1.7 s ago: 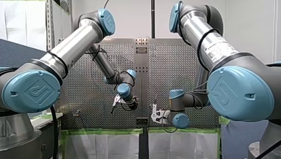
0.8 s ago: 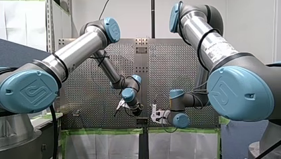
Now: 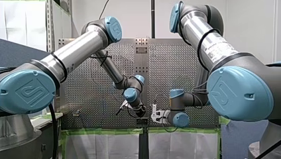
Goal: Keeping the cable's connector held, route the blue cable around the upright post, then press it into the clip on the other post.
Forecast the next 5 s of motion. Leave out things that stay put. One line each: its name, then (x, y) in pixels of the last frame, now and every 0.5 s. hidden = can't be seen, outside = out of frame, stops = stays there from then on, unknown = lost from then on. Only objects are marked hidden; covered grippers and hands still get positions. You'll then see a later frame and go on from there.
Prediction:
robot's left gripper: (144, 115) (143, 115) (147, 114) (149, 113) (149, 111) (149, 109) (149, 111) (148, 109) (148, 113) (146, 112) (145, 113)
robot's right gripper: (162, 114) (162, 114) (166, 116) (169, 116) (171, 114) (171, 116) (171, 114) (171, 111) (173, 114) (173, 113) (174, 117)

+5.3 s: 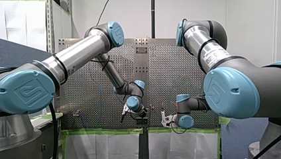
thin blue cable: (120, 108) (120, 107) (121, 106) (121, 107) (121, 107) (122, 107) (122, 108) (122, 110) (122, 112) (122, 119) (121, 127)
robot's left gripper: (145, 114) (146, 111) (147, 110) (146, 111) (144, 112) (144, 110) (143, 108) (145, 104) (143, 103) (143, 111) (139, 110)
robot's right gripper: (174, 119) (173, 111) (173, 108) (173, 110) (174, 110) (178, 109) (179, 108) (181, 105) (182, 103) (182, 107) (184, 104)

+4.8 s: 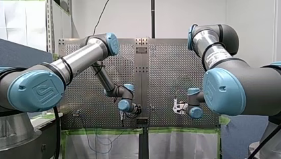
thin blue cable: (121, 126) (123, 129) (124, 132) (125, 133) (126, 132) (128, 133) stops
robot's left gripper: (141, 111) (138, 109) (139, 109) (140, 111) (143, 110) (148, 109) (148, 116) (150, 112) (152, 108) (151, 109) (149, 111)

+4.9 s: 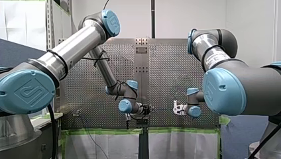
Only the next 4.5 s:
robot's left gripper: (150, 110) (149, 111) (150, 110) (143, 100) (137, 96) (133, 89) (131, 81) stops

